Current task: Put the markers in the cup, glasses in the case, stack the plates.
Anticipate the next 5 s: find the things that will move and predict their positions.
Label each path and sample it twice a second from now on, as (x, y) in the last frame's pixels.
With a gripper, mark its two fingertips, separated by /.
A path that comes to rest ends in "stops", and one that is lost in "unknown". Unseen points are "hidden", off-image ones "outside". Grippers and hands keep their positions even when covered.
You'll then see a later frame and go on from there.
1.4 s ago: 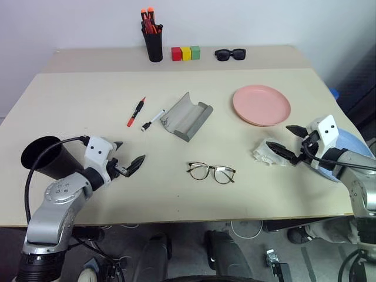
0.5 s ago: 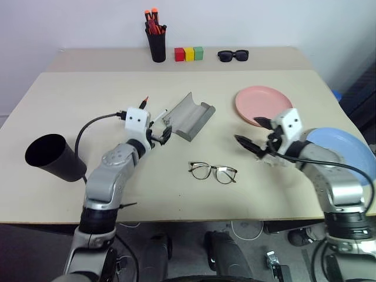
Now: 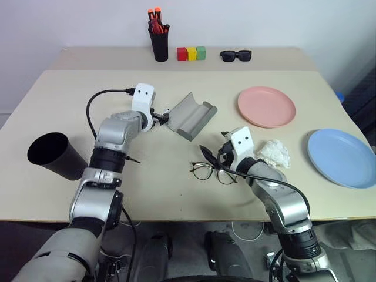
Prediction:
white marker with black cap: (159, 119) (159, 119) (159, 119) (148, 115) (96, 94) (44, 73) (22, 106) hidden hidden hidden hidden
left gripper: (169, 115)/(149, 112) (165, 118)/(150, 114) (162, 121)/(151, 117) (149, 119)/(143, 116) (100, 98)/(94, 97) (51, 76)/(45, 78) (29, 108)/(24, 111) (42, 117)/(9, 133) (117, 95)/(89, 102) (140, 103)/(122, 105) (139, 108)/(130, 108)
right gripper: (199, 145)/(222, 132) (196, 145)/(218, 130) (193, 144)/(215, 129) (191, 149)/(212, 131) (188, 152)/(207, 133) (185, 156)/(202, 136) (182, 159)/(197, 136) (178, 162)/(192, 139) (179, 151)/(196, 130) (182, 150)/(200, 130) (186, 155)/(202, 135)

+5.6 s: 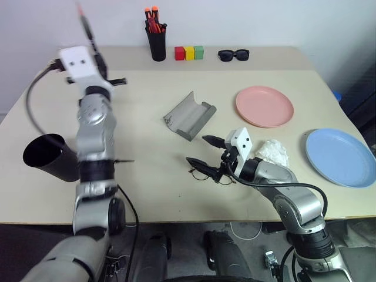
red and black marker: (89, 34) (32, 79) (30, 106) (48, 128) (67, 149) (55, 151) (51, 151) (50, 152) (51, 151) (56, 148) (53, 150)
gray glasses case: (190, 117) (192, 117) (192, 117) (192, 117) (192, 117) (192, 117) (192, 117) (194, 118) (195, 123) (189, 136) (196, 137)
left gripper: (99, 53)/(94, 54) (49, 100)/(42, 103) (41, 117)/(26, 122) (48, 123)/(20, 133) (56, 129)/(15, 144) (110, 129)/(78, 135) (177, 129)/(156, 124) (204, 131)/(192, 123) (194, 136)/(191, 132) (182, 151)/(179, 145) (191, 154)/(188, 143)
right gripper: (186, 158)/(202, 137) (169, 163)/(181, 138) (162, 166)/(173, 139) (162, 166)/(173, 139) (161, 166)/(172, 139) (188, 160)/(202, 136) (222, 154)/(239, 133) (238, 158)/(258, 138) (235, 166)/(254, 146) (223, 171)/(239, 147) (221, 173)/(236, 148)

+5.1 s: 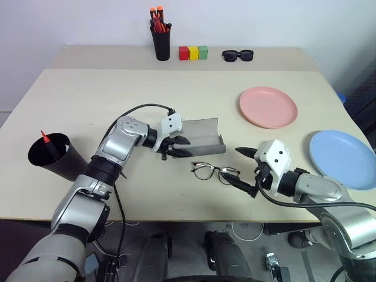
gray glasses case: (197, 137) (194, 138) (196, 138) (195, 138) (194, 138) (194, 139) (194, 139) (195, 140) (197, 142) (194, 141) (197, 147)
clear-lens eyeglasses: (216, 173) (214, 173) (214, 173) (213, 170) (209, 161) (196, 127) (192, 136) (197, 144) (198, 146) (196, 146) (198, 150)
left gripper: (193, 155)/(190, 143) (183, 167)/(180, 152) (183, 189)/(179, 174) (182, 187)/(177, 172) (180, 185)/(175, 170) (172, 174)/(166, 161) (166, 164)/(157, 152) (166, 150)/(159, 142) (169, 126)/(166, 123) (184, 110)/(182, 107) (186, 131)/(183, 128)
right gripper: (220, 173)/(235, 149) (211, 176)/(223, 149) (210, 177)/(223, 156) (214, 174)/(221, 162) (214, 163)/(216, 158) (201, 126)/(202, 120) (196, 135)/(196, 129) (199, 143)/(200, 131) (200, 141)/(203, 120) (220, 161)/(225, 141) (225, 164)/(232, 144)

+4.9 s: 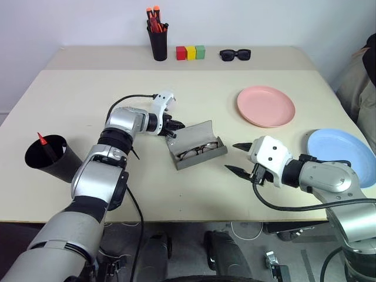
gray glasses case: (196, 145) (200, 154) stops
pink plate: (266, 106) (267, 107) (265, 106) (272, 104) (305, 94) (342, 141) (344, 156) stops
crumpled white tissue: (273, 153) (274, 153) (273, 153) (273, 153) (274, 154) (273, 154) (273, 154) (276, 154) (327, 141) (348, 165) (345, 166)
left gripper: (185, 126)/(182, 123) (188, 149)/(184, 145) (193, 148)/(192, 145) (193, 155)/(191, 152) (199, 153)/(196, 151) (216, 159)/(214, 157) (218, 162)/(216, 159) (216, 162)/(213, 159) (219, 160)/(216, 157) (216, 155)/(214, 153) (159, 127)/(156, 126)
right gripper: (224, 165)/(232, 146) (226, 157)/(234, 138) (249, 133)/(258, 120) (255, 125)/(260, 119) (286, 118)/(290, 113) (324, 156)/(327, 151) (283, 157)/(297, 142) (272, 162)/(279, 153) (320, 149)/(324, 144) (326, 157)/(344, 147) (258, 141)/(277, 121)

